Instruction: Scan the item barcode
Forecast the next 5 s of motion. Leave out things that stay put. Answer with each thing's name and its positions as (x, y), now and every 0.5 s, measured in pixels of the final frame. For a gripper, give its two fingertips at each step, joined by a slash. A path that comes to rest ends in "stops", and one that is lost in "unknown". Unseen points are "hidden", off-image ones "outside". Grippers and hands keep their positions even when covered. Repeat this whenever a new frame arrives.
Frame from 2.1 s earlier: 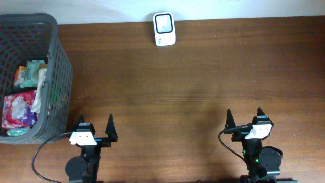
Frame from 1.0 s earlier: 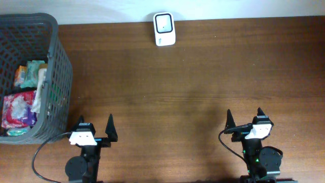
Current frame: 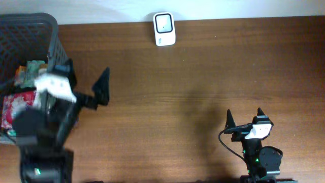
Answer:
red and purple packet: (19, 109) (19, 109) (19, 109) (19, 109) (40, 65) (63, 14) (174, 81) (185, 89) stops
small teal tissue pack: (18, 130) (18, 130) (18, 130) hidden hidden (22, 124) (22, 124) (22, 124) (22, 124) (22, 124) hidden
left gripper: (70, 59)/(108, 67) (12, 37)/(29, 54) (6, 81)/(22, 81) (23, 89)/(35, 84) (35, 53)/(43, 55) (50, 8)/(54, 16) (174, 77)/(186, 77) (172, 51)/(185, 51) (12, 28)/(27, 44) (22, 63)/(31, 77) (24, 71)/(36, 85)

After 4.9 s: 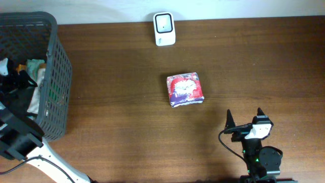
red and purple packet: (185, 89) (185, 89) (185, 89) (185, 89) (185, 89) (187, 90) (192, 90) (196, 90) (199, 90) stops
white tube with gold cap: (39, 89) (32, 81) (26, 74) (13, 35) (101, 25) (159, 64) (170, 85) (168, 84) stops
left gripper: (24, 71)/(37, 85) (22, 70)/(32, 83) (20, 69)/(28, 81) (10, 32)/(16, 37) (96, 22)/(105, 32) (156, 71)/(166, 70) (159, 78)/(169, 80) (135, 42)/(142, 56) (94, 24)/(99, 40) (12, 71)/(23, 59) (35, 82)/(44, 64)

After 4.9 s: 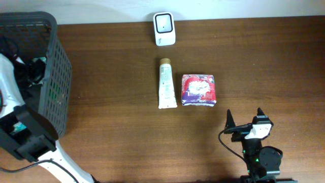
jar with green lid: (53, 93) (53, 93) (47, 89) (25, 66) (51, 35) (141, 56) (148, 68) stops
left gripper: (35, 81)/(44, 63) (37, 87)/(46, 70) (34, 88)/(44, 74) (14, 68)/(28, 56) (40, 43)/(50, 26) (131, 54)/(147, 50) (126, 57)/(143, 58) (44, 12)/(59, 23) (18, 64)/(35, 54) (32, 73)/(43, 65) (37, 72)/(45, 69)

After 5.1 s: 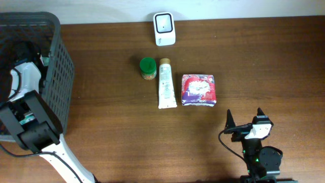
mint green pouch: (39, 71) (34, 99) (36, 104) (30, 65) (24, 26) (57, 38) (99, 63) (133, 83) stops
left gripper: (37, 72)/(45, 70) (9, 57)/(21, 53) (30, 81)/(44, 75) (20, 52)/(29, 46) (9, 22)/(15, 16) (44, 35)/(51, 30) (90, 58)/(99, 55) (109, 70)/(119, 67) (18, 35)/(29, 32) (19, 84)/(31, 78) (20, 106)/(33, 101)

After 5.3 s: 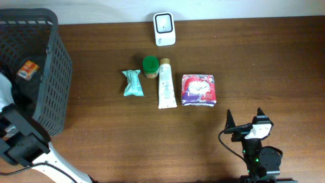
left gripper: (17, 113)/(30, 109) (50, 41)/(58, 34) (138, 82)/(149, 78) (144, 82)/(164, 78) (98, 76)/(115, 72) (52, 70)/(66, 67) (28, 70)/(41, 66) (25, 68)/(38, 64) (24, 67)/(34, 63) (11, 58)/(19, 55) (21, 50)/(28, 45)

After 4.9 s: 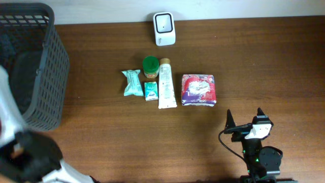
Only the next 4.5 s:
red and purple packet: (199, 90) (199, 90) (199, 90) (199, 90) (199, 90) (199, 90) (199, 90) (199, 90) (199, 90) (209, 87)
small orange tissue pack: hidden (101, 50) (141, 91) (143, 104) stops
left gripper: (0, 51)/(7, 48) (95, 53)/(101, 45) (129, 71)/(141, 72) (111, 30)/(117, 48) (107, 32)/(111, 50) stops
right gripper: (229, 109)/(259, 108) (229, 109)/(259, 108) (229, 109)/(259, 108) (229, 109)/(259, 108) (229, 109)/(259, 108) (212, 117)/(229, 109) (213, 108)/(222, 101) (214, 99)/(214, 93) (214, 90)/(207, 85) (223, 90)/(218, 87)

